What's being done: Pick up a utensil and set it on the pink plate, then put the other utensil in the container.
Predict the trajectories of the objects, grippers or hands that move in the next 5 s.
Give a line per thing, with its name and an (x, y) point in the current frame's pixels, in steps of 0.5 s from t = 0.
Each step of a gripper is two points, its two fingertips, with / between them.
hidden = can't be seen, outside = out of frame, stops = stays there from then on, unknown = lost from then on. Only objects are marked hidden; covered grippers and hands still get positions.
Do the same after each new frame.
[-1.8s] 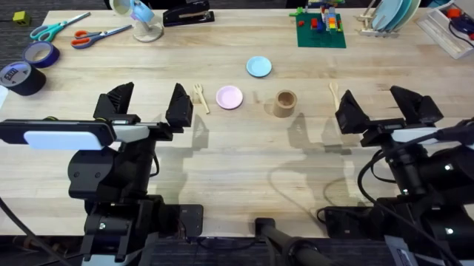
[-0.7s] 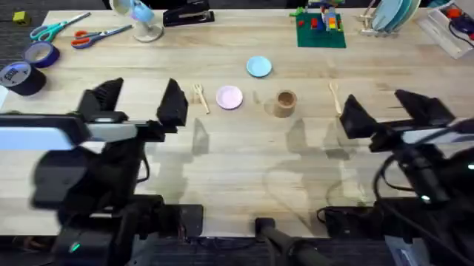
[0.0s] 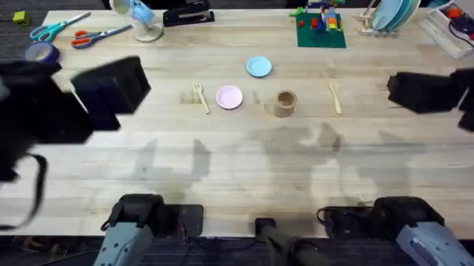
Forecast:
robot's left gripper: (57, 63)/(126, 59) (81, 52)/(143, 48) (101, 58)/(156, 54) (99, 59)/(154, 48) (119, 73)/(165, 53) (149, 69)/(189, 56) (174, 97)/(207, 86) (178, 99)/(209, 89) (182, 104)/(211, 95) (181, 104)/(210, 95) (195, 99)/(196, 99)
robot's right gripper: (395, 77)/(452, 74) (391, 70)/(446, 68) (386, 70)/(439, 68) stops

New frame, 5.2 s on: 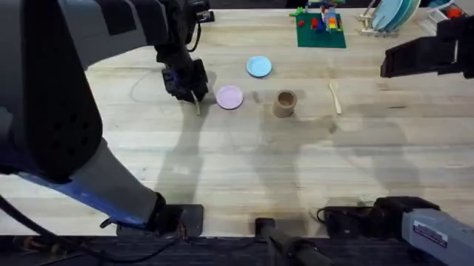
wooden fork: (196, 100) (193, 100) (219, 91) (227, 86) (228, 94) stops
robot's left gripper: (195, 99)/(196, 99) (194, 99)/(194, 99) (219, 87)/(219, 87) (228, 82)/(228, 82) (229, 92)/(229, 92) (229, 93)/(229, 93) (228, 93)/(230, 93) (225, 94)/(233, 93) (221, 93)/(234, 91) (201, 94)/(235, 93) (155, 77)/(199, 76)

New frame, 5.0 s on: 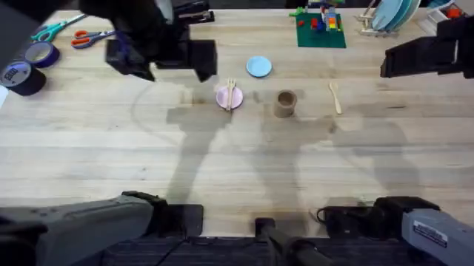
wooden spoon: (335, 97) (335, 97) (335, 97) (335, 97) (335, 97) (335, 97) (335, 97) (335, 97) (335, 97) (338, 97) (346, 100)
robot's left gripper: (155, 77)/(199, 76) (136, 73)/(183, 78) (141, 63)/(184, 73) (150, 51)/(189, 68) stops
robot's right gripper: (386, 70)/(439, 68) (386, 70)/(439, 68) (387, 70)/(439, 68) (361, 70)/(406, 69) (340, 80)/(378, 80) (335, 81)/(370, 81) (326, 87)/(358, 87) (321, 94)/(351, 94) (325, 94)/(349, 94) (337, 94)/(337, 94) (345, 99)/(345, 99)

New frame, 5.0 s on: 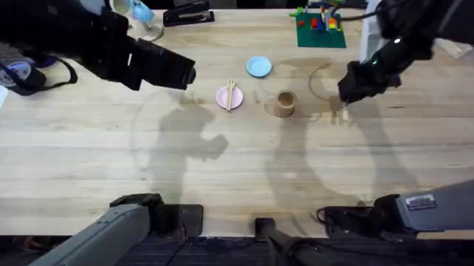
wooden spoon: (346, 100) (360, 61) (354, 40) (321, 35) (302, 48) (296, 57) (292, 66) (288, 75) (286, 82) (285, 88) (283, 91)
robot's right gripper: (345, 99)/(345, 99) (362, 52)/(362, 52) (350, 36)/(350, 36) (321, 34)/(321, 34) (306, 42)/(306, 42) (296, 56)/(296, 56) (294, 62)/(294, 62) (289, 75)/(289, 75) (287, 80)/(287, 80) (286, 87)/(286, 87) (286, 91)/(285, 88)

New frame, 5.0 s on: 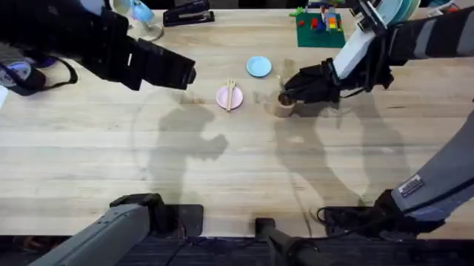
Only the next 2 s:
robot's right gripper: (286, 91)/(285, 88) (286, 93)/(285, 87) (295, 95)/(293, 83) (316, 91)/(325, 60) (352, 76)/(388, 56)

